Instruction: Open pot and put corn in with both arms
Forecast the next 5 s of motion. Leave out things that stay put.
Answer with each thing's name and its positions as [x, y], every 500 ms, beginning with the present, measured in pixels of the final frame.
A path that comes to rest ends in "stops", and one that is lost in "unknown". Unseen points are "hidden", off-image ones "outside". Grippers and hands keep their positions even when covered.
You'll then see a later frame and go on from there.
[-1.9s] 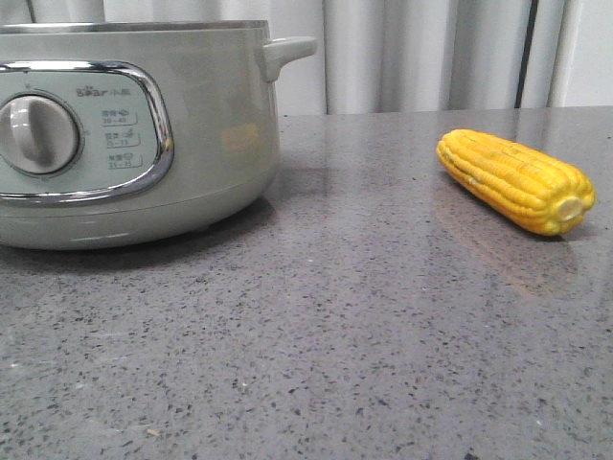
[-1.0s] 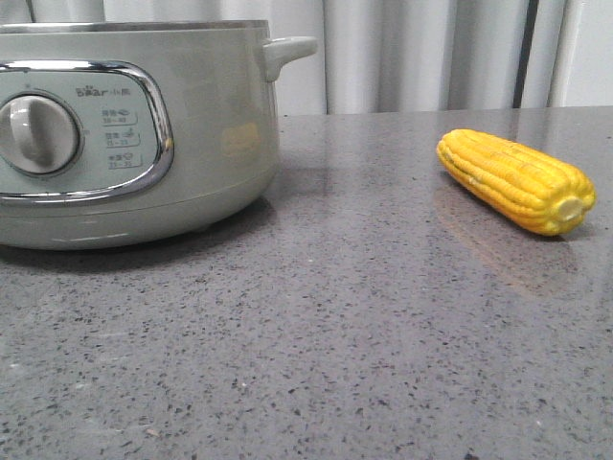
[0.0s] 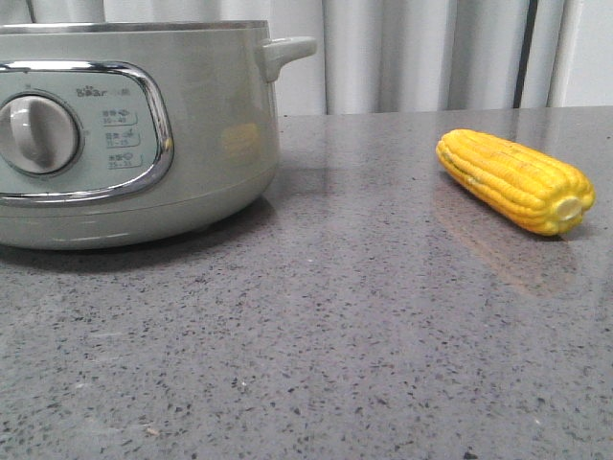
yellow corn cob: [515, 181] [515, 181] hidden hidden [140, 8] hidden hidden hidden hidden hidden hidden

